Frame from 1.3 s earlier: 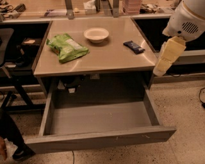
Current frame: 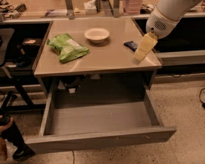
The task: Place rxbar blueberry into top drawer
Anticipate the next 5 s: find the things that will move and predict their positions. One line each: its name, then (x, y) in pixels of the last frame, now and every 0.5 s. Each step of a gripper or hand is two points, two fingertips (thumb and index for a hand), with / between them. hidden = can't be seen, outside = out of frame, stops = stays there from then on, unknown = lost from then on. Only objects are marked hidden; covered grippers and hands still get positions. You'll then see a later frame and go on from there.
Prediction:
robot gripper: (136, 62)/(138, 55) (131, 59)/(134, 52) (126, 55)/(130, 48) (122, 48)/(126, 42) (118, 41)/(123, 36) (116, 42)/(122, 35) (121, 43)/(128, 35) (124, 45)/(132, 37) (122, 47)/(131, 38) (121, 48)/(130, 39) (119, 50)/(129, 40)

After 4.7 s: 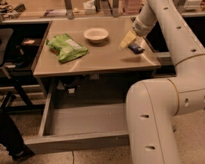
dark blue snack bar: (134, 47) (134, 47) (134, 47) (134, 47) (134, 47) (133, 48) (129, 50) (127, 51) (127, 51) (128, 51) (131, 49)
robot gripper: (120, 49)/(130, 39) (118, 50)/(129, 40) (117, 52)/(129, 41) (116, 54)/(128, 42) (115, 55)/(128, 44) (117, 55)/(128, 45) (120, 53)/(127, 47) (122, 52)/(126, 49) (122, 52)/(126, 49) (123, 51)/(126, 48) (126, 50)/(129, 47)
human hand on the right: outside (0, 101)/(4, 99) (0, 103)/(3, 101) (0, 106)/(2, 103) (0, 108)/(1, 105) outside outside outside outside outside outside

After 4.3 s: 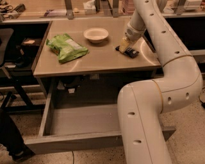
dark blue snack bar: (127, 51) (130, 50) (135, 49) (137, 48) (137, 47) (140, 49) (142, 50) (144, 51) (146, 59) (146, 67) (145, 76)
robot gripper: (121, 52)/(125, 49) (125, 50)/(128, 47) (129, 49)/(133, 46) (132, 49)/(136, 46) (132, 48)/(135, 45) (135, 50)/(138, 47) (136, 51)/(139, 48) (138, 53)/(141, 49) (140, 61)/(142, 57) (140, 69)/(143, 65) (138, 77)/(142, 73)

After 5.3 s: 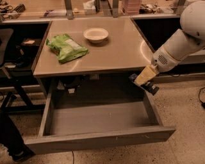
dark blue snack bar: (144, 84) (135, 90) (126, 97) (115, 102) (109, 106) (106, 107) (102, 108) (99, 112) (101, 111) (103, 110) (103, 110)
robot gripper: (137, 85)/(140, 80) (128, 91)/(131, 86) (119, 97)/(123, 92) (109, 103)/(113, 98) (103, 106)/(107, 102) (100, 108)/(103, 103) (96, 109)/(100, 104) (94, 112)/(98, 108) (95, 111)/(99, 107) (98, 109)/(101, 106) (98, 109)/(102, 106)

